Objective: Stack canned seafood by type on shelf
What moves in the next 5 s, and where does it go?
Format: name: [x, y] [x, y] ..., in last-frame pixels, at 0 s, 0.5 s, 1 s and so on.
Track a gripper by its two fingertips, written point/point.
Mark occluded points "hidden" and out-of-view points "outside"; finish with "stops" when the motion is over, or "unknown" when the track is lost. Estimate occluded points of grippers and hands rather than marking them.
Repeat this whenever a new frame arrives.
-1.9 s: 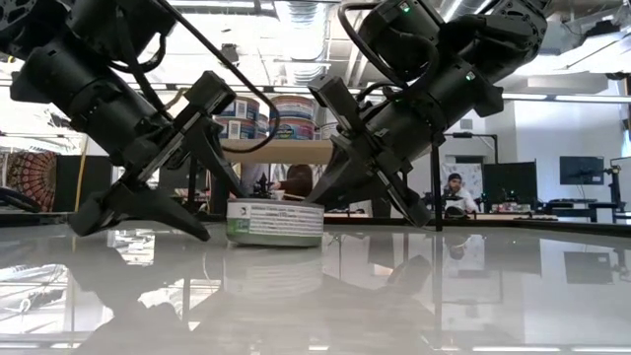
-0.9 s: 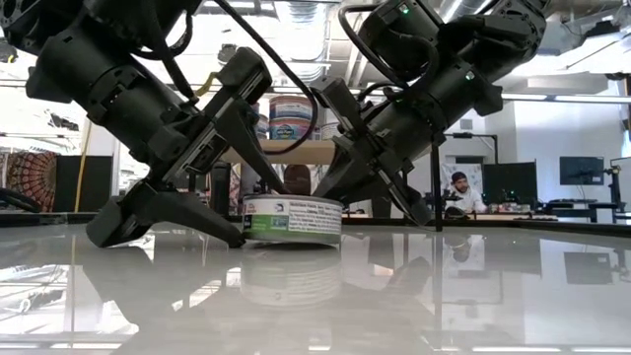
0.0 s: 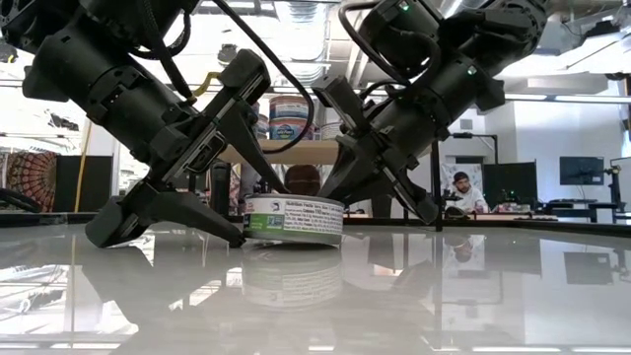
green and white tuna can: [293, 220] [293, 220] [293, 221] [291, 218] [281, 201] [286, 197] [283, 200] [280, 203] stops
robot's left gripper: [250, 257]/[286, 216] [252, 256]/[288, 214] [244, 265]/[295, 206] [236, 259]/[288, 203] [226, 246]/[277, 194] [254, 228]/[299, 171] [243, 237]/[292, 181] [245, 234]/[288, 185] [251, 227]/[280, 194] stops
robot's right gripper: [331, 236]/[333, 238] [330, 235]/[332, 237] [331, 236]/[332, 237] [332, 235]/[334, 236] [329, 233]/[330, 234] [328, 232]/[330, 234] [323, 227]/[324, 228] [315, 218]/[316, 219] [306, 207]/[308, 209] stops

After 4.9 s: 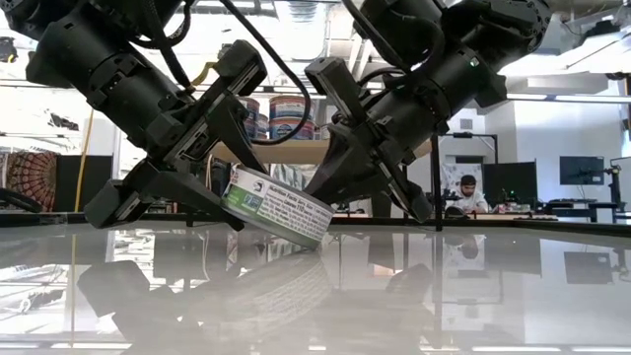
green and white tuna can: [278, 206] [279, 206] [279, 205] [280, 205] [280, 204] [281, 206] [290, 207] [314, 172] [338, 137] [353, 111] [354, 99]
robot's left gripper: [250, 226]/[276, 197] [253, 224]/[279, 194] [254, 224]/[280, 194] [260, 216]/[285, 185] [252, 227]/[278, 198] [260, 222]/[285, 192] [263, 222]/[288, 193] [267, 210]/[285, 186] [317, 148]/[329, 120] [339, 103]/[349, 84] [367, 71]/[374, 54]
robot's right gripper: [304, 204]/[308, 208] [304, 204]/[308, 208] [305, 204]/[308, 209] [304, 204]/[308, 209] [304, 204]/[308, 208] [303, 202]/[307, 207] [382, 140]/[383, 141] [524, 112]/[525, 113] [575, 136]/[576, 137] [580, 155]/[580, 156] [604, 136]/[604, 137]

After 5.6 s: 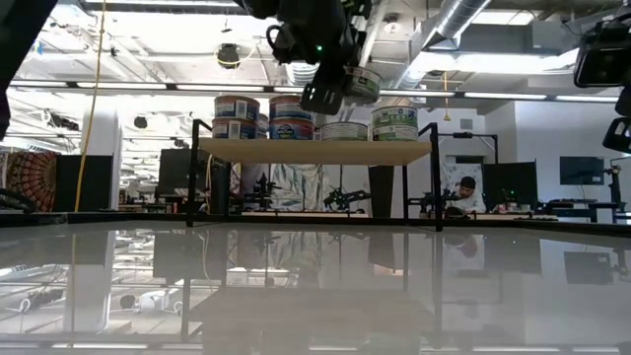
green and white tuna can: [356, 85] [353, 90] [351, 96] [347, 101] [346, 105] [345, 109] [345, 109] [348, 109] stops
robot's left gripper: [345, 88]/[350, 72] [339, 96]/[342, 80] [337, 99]/[340, 83] [333, 103]/[336, 88] [335, 110]/[339, 95] [334, 112]/[338, 97] [333, 118]/[339, 93] [342, 120]/[346, 96] [346, 114]/[349, 90] [355, 114]/[358, 89] [360, 116]/[363, 92]

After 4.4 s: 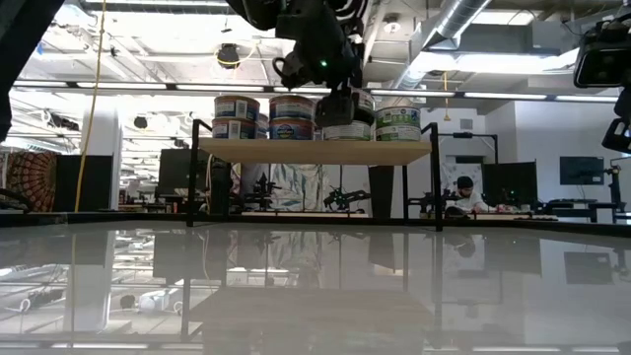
robot's left gripper: [352, 111]/[355, 87] [357, 115]/[360, 91] [358, 112]/[361, 87] [350, 111]/[358, 88] [359, 113]/[366, 90] [363, 119]/[373, 96] [369, 119]/[382, 95] [366, 99]/[387, 74] [353, 115]/[373, 93] [346, 116]/[366, 95] [351, 104]/[374, 83]
robot's right gripper: outside outside outside outside outside outside outside [623, 116]/[622, 119] [623, 116]/[622, 119] [623, 116]/[621, 119] [616, 117]/[615, 120]

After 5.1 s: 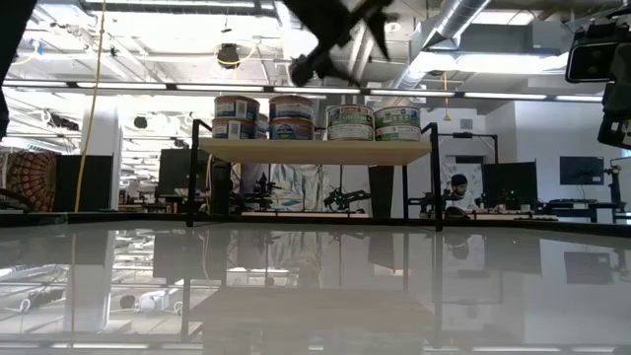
robot's left gripper: [359, 88]/[383, 66] [349, 48]/[373, 35] [330, 80]/[338, 58] [235, 100]/[224, 83] [189, 94]/[172, 75] [160, 58]/[133, 34] [159, 89]/[132, 70] [158, 102]/[132, 81] [157, 103]/[131, 82] [157, 103]/[131, 82] [159, 108]/[134, 87]
robot's right gripper: [616, 117]/[615, 120] [628, 142]/[627, 145] [587, 126]/[586, 129] [574, 130]/[573, 132] [566, 132]/[566, 134] [547, 137]/[547, 139] [547, 138]/[547, 140] [542, 139]/[541, 140] [497, 115]/[496, 116] [489, 83]/[489, 84] [528, 128]/[528, 129]

